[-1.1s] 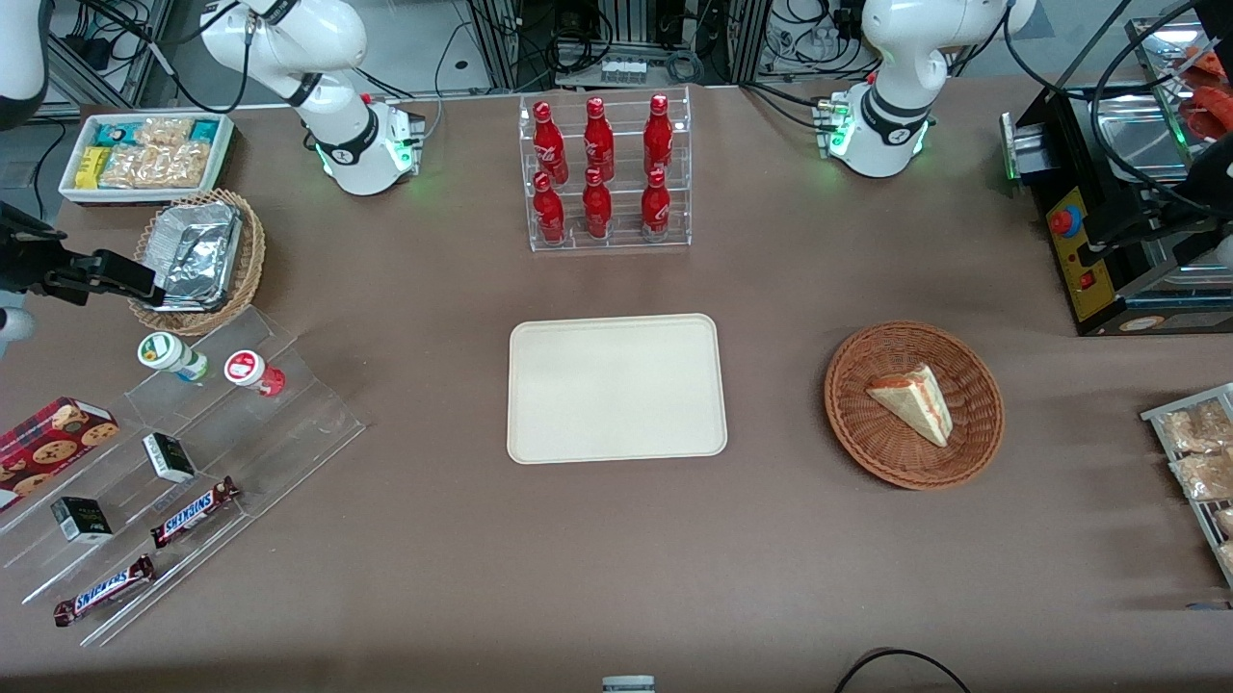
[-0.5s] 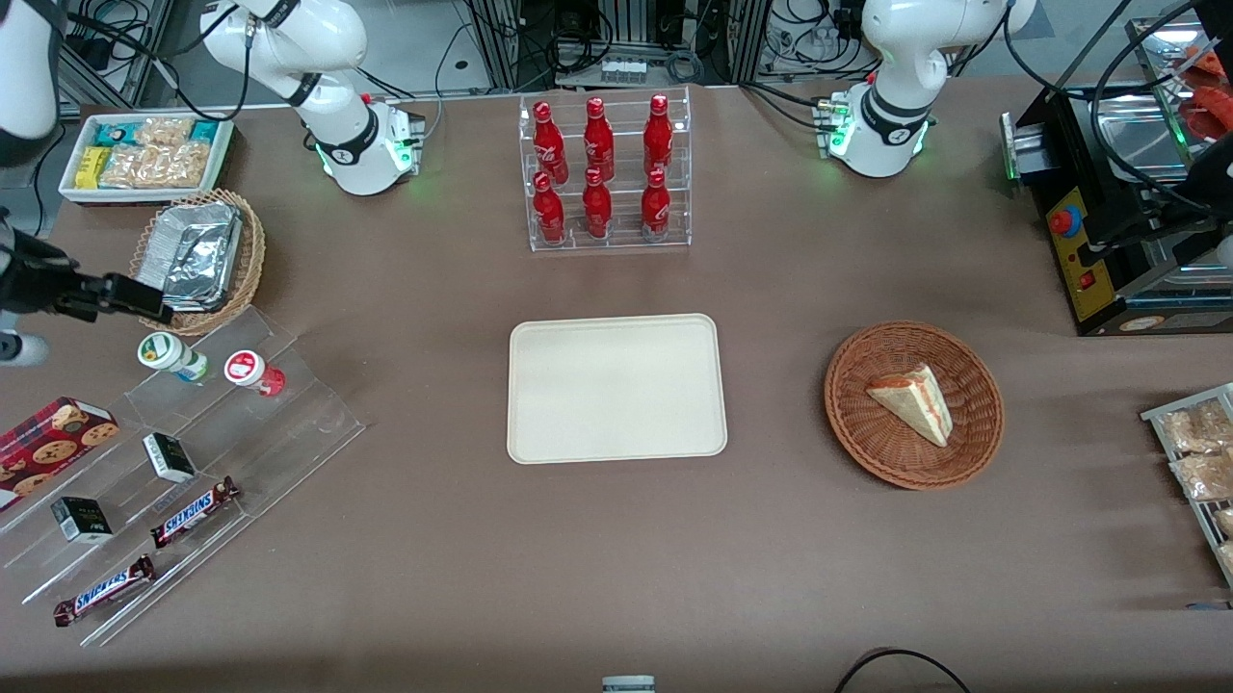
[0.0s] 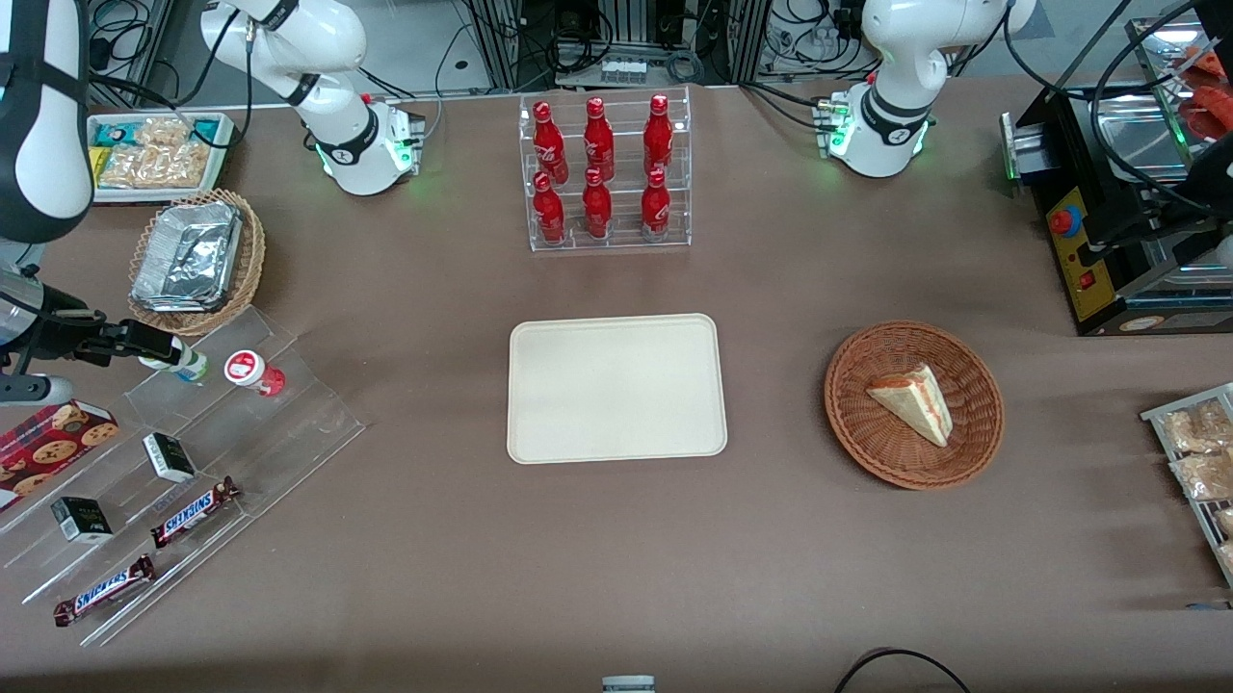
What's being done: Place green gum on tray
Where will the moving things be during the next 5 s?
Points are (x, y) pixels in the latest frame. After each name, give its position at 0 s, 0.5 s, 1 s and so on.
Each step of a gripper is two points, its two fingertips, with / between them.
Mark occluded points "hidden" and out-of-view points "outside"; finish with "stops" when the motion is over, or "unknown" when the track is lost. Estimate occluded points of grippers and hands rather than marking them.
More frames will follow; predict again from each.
white gum bottle with green label: (172, 356) (172, 356) (172, 356) (172, 356) (172, 356) (173, 356) (158, 354) (182, 352) (295, 352) (425, 360) (543, 375)
gripper: (113, 360)/(176, 359) (108, 380)/(170, 356) (124, 367)/(182, 338) (131, 360)/(186, 332) (136, 359)/(189, 331) (152, 357)/(185, 339) (136, 357)/(170, 338) (135, 352)/(174, 331) (270, 344)/(310, 328) (397, 347)/(437, 338) (520, 362)/(557, 359)

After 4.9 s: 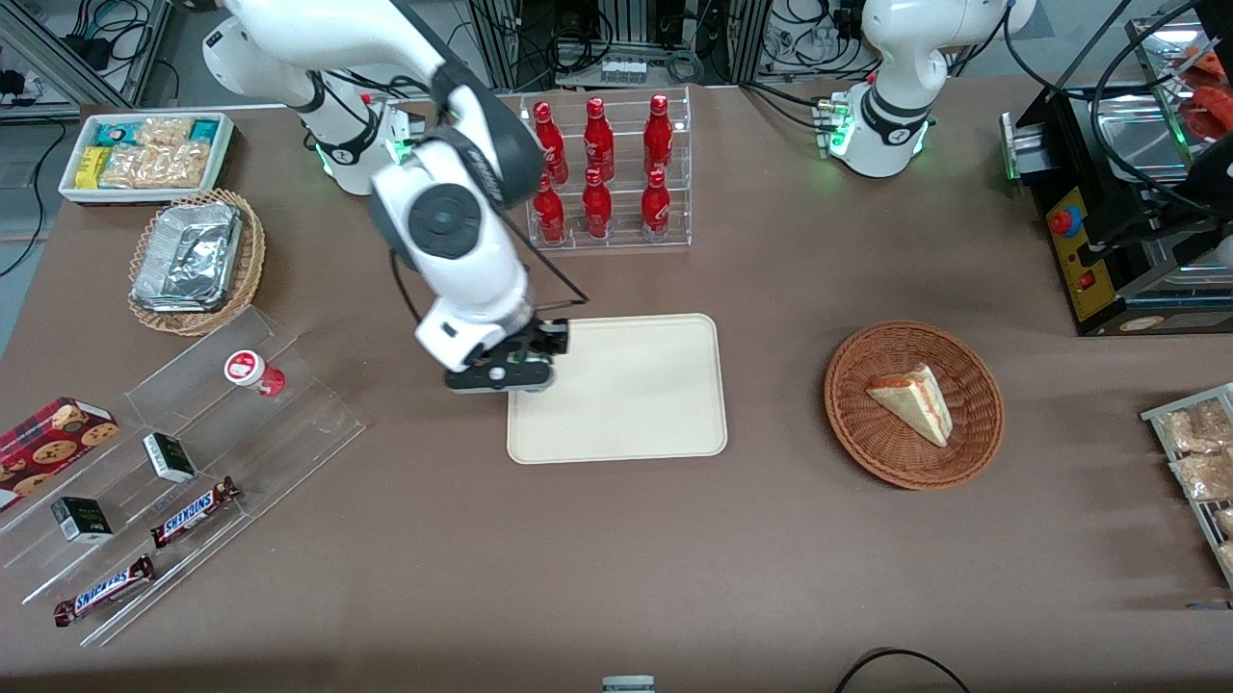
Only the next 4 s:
white gum bottle with green label: (534, 373) (595, 383) (608, 379) stops
gripper: (508, 360)/(546, 358) (572, 373)/(606, 372) (599, 370)/(631, 369) (597, 373)/(628, 373) (588, 372)/(635, 371) (545, 356)/(601, 359) (392, 306)/(458, 311) (196, 299)/(264, 297) (108, 293)/(176, 297)

